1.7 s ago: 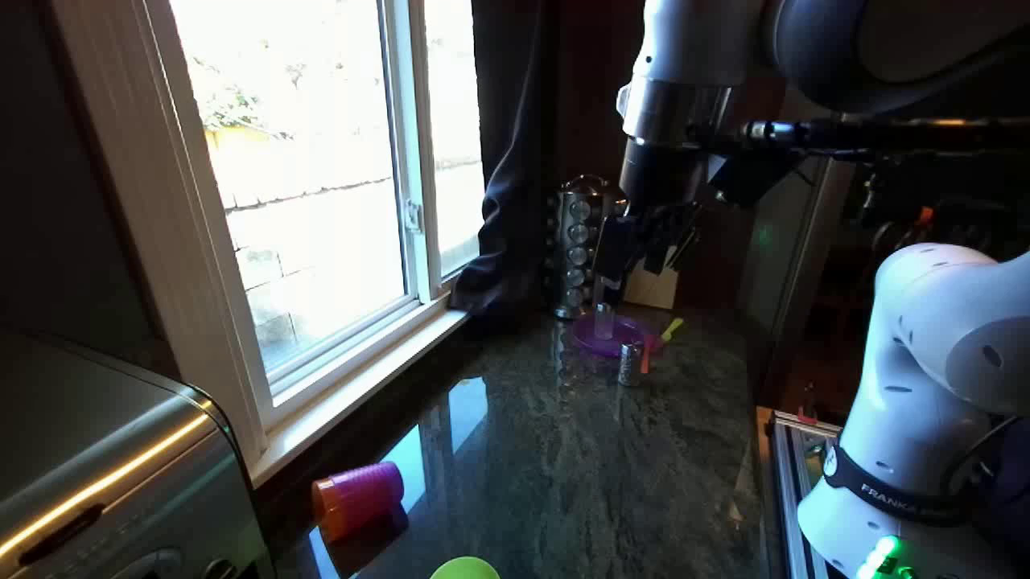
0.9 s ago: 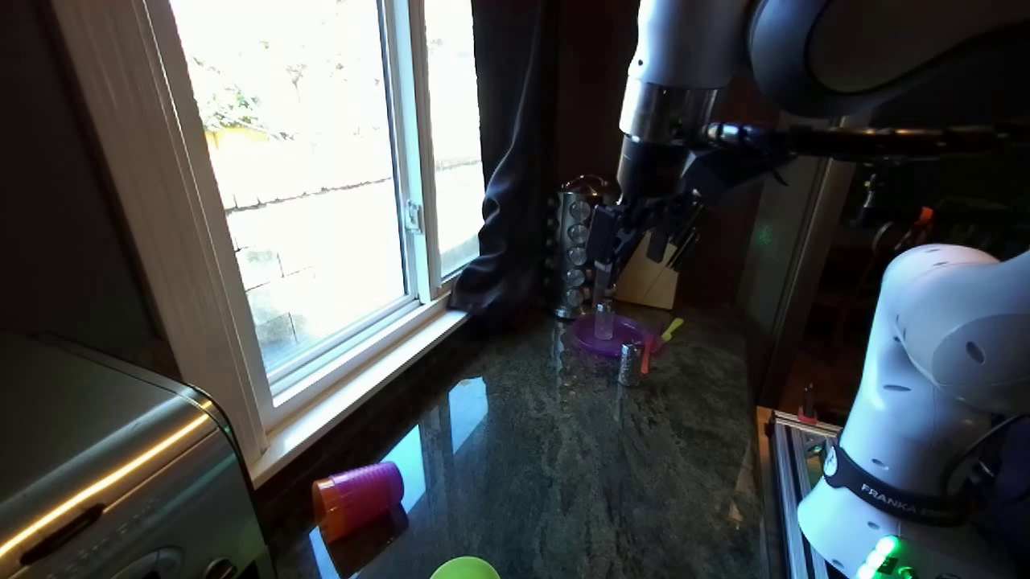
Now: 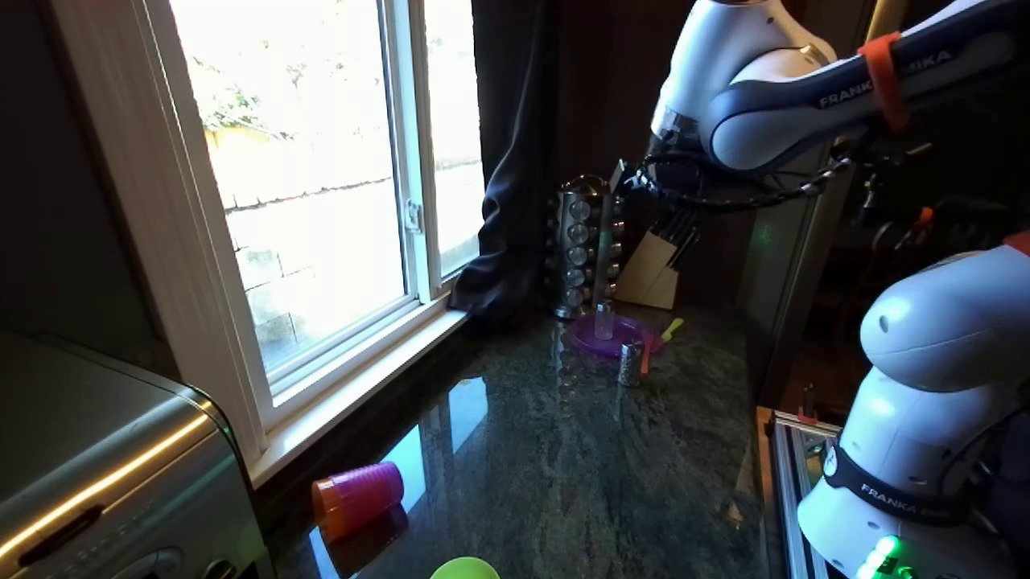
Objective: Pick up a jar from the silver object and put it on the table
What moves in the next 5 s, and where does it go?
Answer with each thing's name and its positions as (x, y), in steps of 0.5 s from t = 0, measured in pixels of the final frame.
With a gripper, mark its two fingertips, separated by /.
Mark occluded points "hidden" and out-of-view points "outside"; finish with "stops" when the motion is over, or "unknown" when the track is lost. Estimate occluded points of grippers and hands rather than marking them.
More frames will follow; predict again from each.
gripper: (670, 207)/(622, 209) (663, 204)/(617, 203) (660, 203)/(615, 202) (651, 195)/(608, 192) (633, 200)/(594, 195) (619, 203)/(581, 199) (610, 211)/(573, 206) (607, 206)/(570, 203) (608, 208)/(577, 208) (599, 210)/(569, 209) (593, 213)/(561, 210)

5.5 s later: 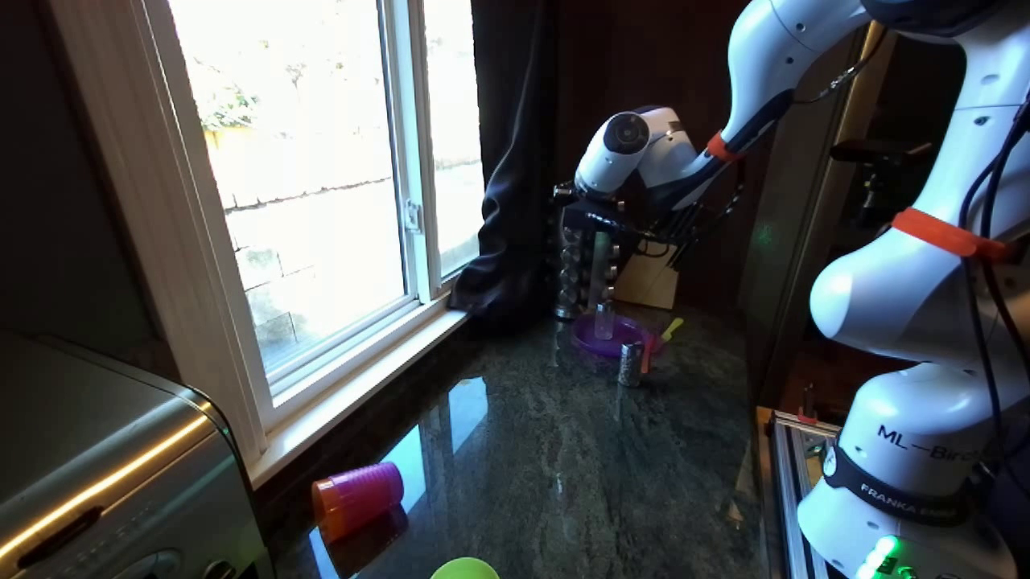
purple plastic plate: (615, 336) (615, 336) (615, 336) (615, 336) (620, 344) (626, 352) (630, 356) stops
clear spice jar: (603, 322) (603, 322) (603, 322) (603, 322) (610, 328) (617, 335) (622, 339) stops
orange plastic utensil: (645, 352) (645, 352) (645, 352) (645, 352) (655, 358) (665, 364) (673, 367) stops

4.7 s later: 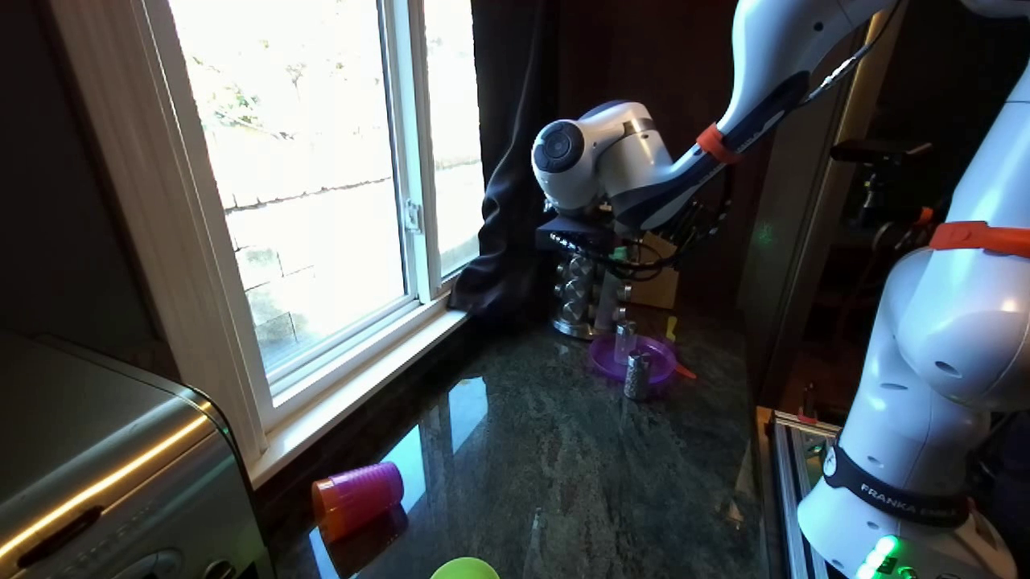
gripper: (594, 221)/(573, 220) (595, 221)/(574, 219) (593, 221)/(572, 220) (590, 223)/(569, 222) (591, 225)/(569, 223) (590, 226)/(568, 225) (589, 228)/(567, 228) (582, 229)/(560, 229) (574, 234)/(552, 234) (587, 233)/(564, 232) (590, 236)/(567, 236)

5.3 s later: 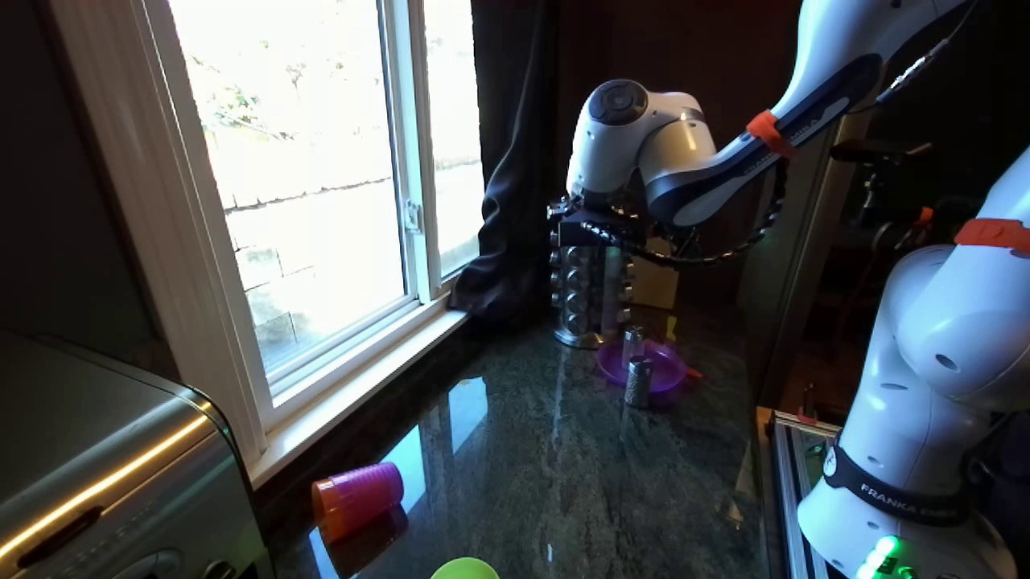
glass spice jar with silver lid: hidden hidden hidden (565, 232) (562, 236) (581, 237) (605, 253) (595, 272) (586, 288) (569, 331) (546, 387)
gripper: (589, 237)/(566, 237) (593, 239)/(570, 239) (585, 235)/(563, 234) (574, 237)/(551, 235) (574, 245)/(550, 240) (607, 236)/(582, 225) (632, 246)/(607, 233) (620, 264)/(593, 251) (611, 273)/(583, 260) (598, 315)/(568, 303) (574, 366)/(544, 363)

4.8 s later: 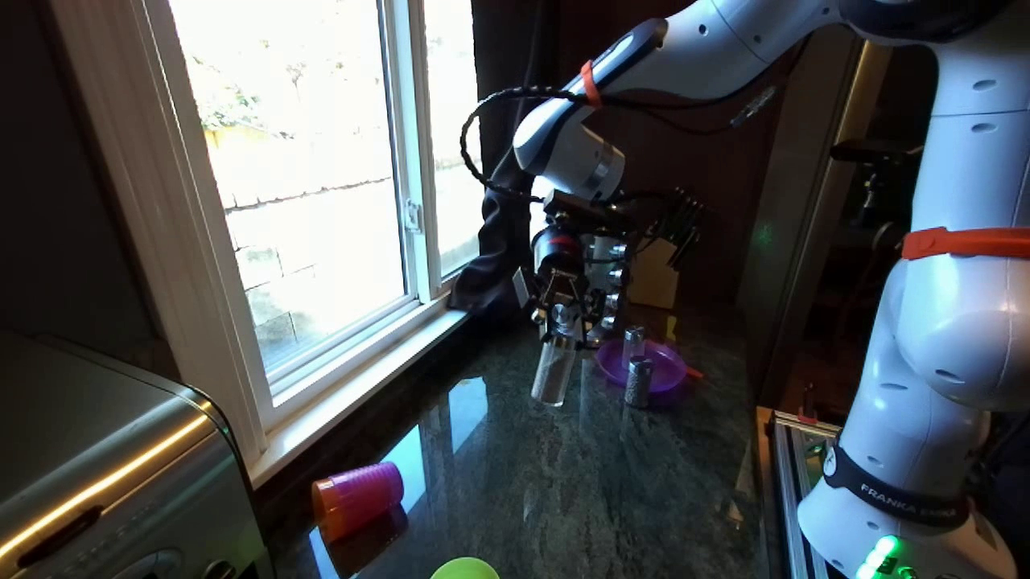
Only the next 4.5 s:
glass spice jar with silver lid: (555, 368) (531, 415) (517, 430) (505, 442) (478, 479) (460, 492) stops
gripper: (582, 348)/(551, 340) (558, 389)/(530, 393) (543, 402)/(516, 409) (528, 413)/(501, 422) (500, 450)/(472, 465) (480, 464)/(453, 481) (485, 452)/(446, 483) (496, 390)/(447, 433) (538, 307)/(486, 354) (609, 235)/(564, 286)

